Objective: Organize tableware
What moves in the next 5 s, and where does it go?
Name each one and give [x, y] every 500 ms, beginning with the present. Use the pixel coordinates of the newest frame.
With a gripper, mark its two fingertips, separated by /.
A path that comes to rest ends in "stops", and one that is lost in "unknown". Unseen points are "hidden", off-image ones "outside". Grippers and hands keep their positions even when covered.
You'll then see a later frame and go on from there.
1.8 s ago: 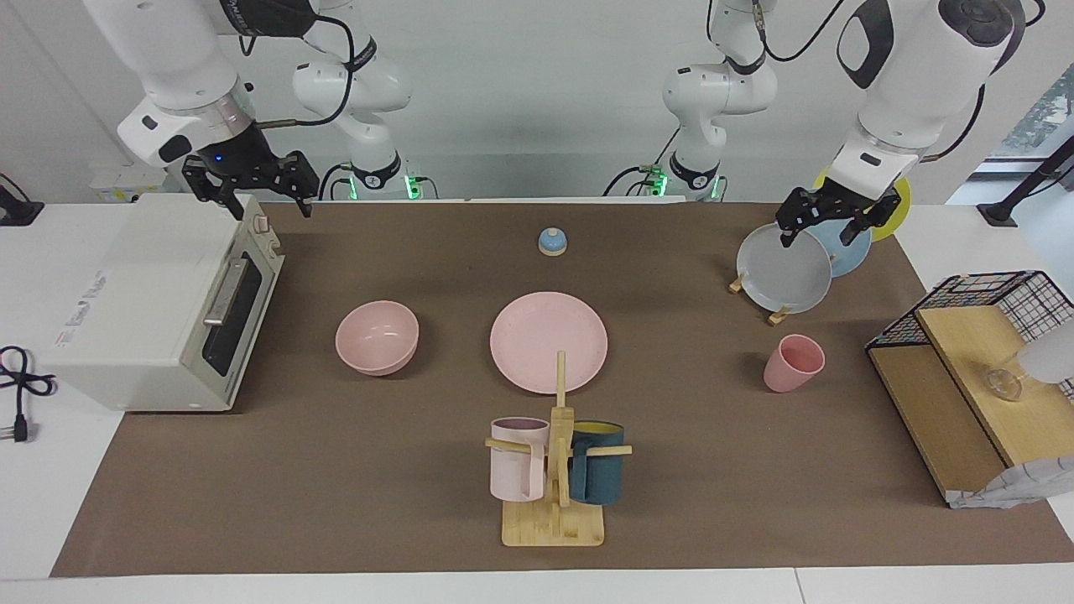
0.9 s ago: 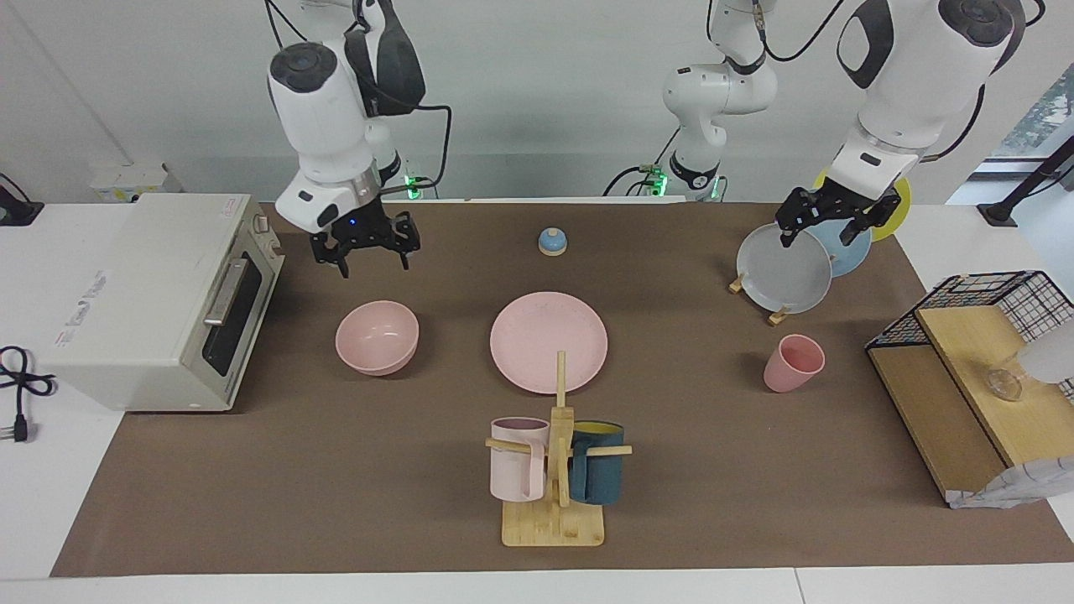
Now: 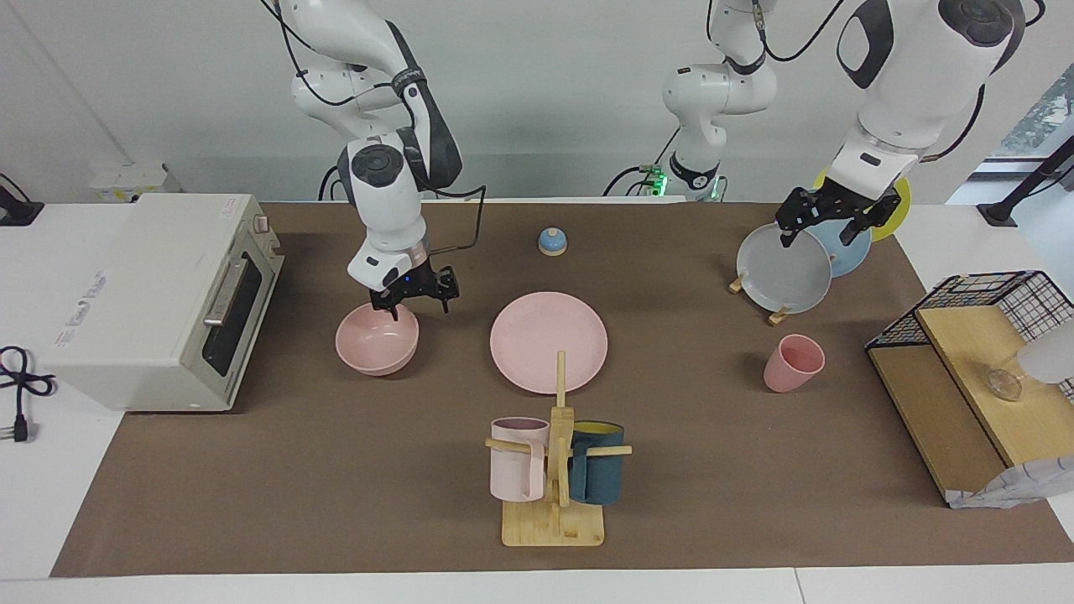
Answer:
pink bowl: [376, 337] [384, 332] [487, 320] [551, 317] [548, 325] stops
pink cup: [794, 362] [794, 362] [794, 362] [794, 362] [794, 362] [795, 363] [798, 353] [738, 311] [653, 289] [599, 306] [555, 321]
robot's left gripper: [789, 243]/[844, 240] [788, 242]/[843, 240] [789, 244]/[844, 241] [767, 335]/[815, 331] [762, 354]/[809, 350] [762, 360]/[798, 358] [781, 361]/[784, 361] [745, 302]/[747, 301] [555, 299]/[557, 298] [537, 320]/[539, 319] [538, 334]/[540, 333]
robot's right gripper: [401, 326]/[439, 319] [418, 324]/[422, 323] [511, 293]/[514, 292] [587, 325]/[589, 325] [583, 328]/[585, 328] [579, 328]/[591, 328] [462, 312]/[517, 316] [272, 231]/[337, 231] [258, 231]/[320, 228] [256, 237]/[317, 233] [250, 236]/[311, 233]

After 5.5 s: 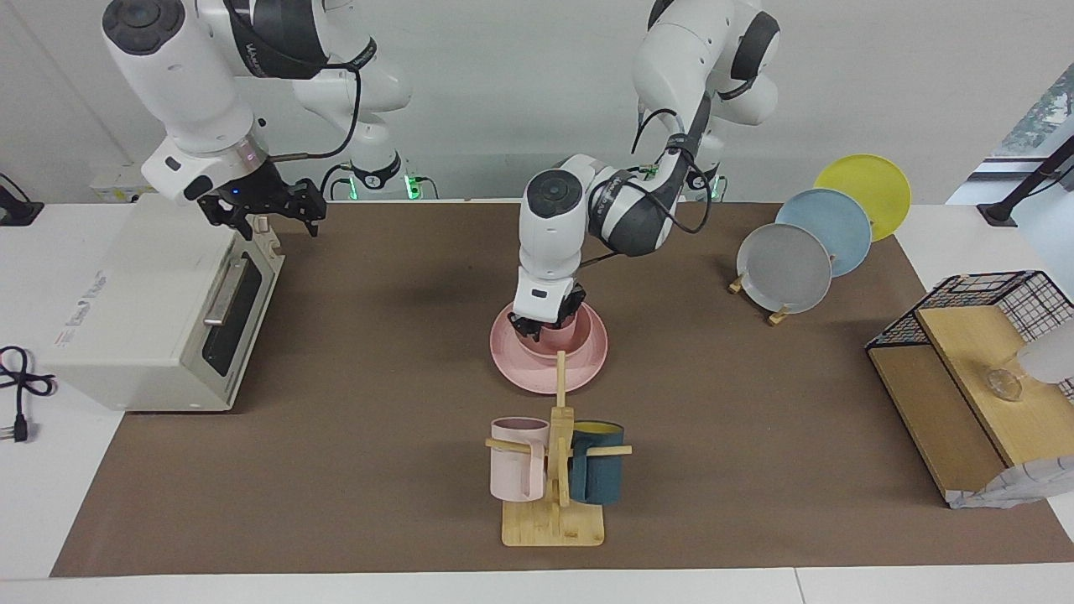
robot's left gripper: [543, 340]/[567, 328] [693, 265]/[740, 244] [786, 245]/[837, 236] [783, 243]/[834, 237] [792, 213]/[845, 206] [793, 215]/[847, 210] stops

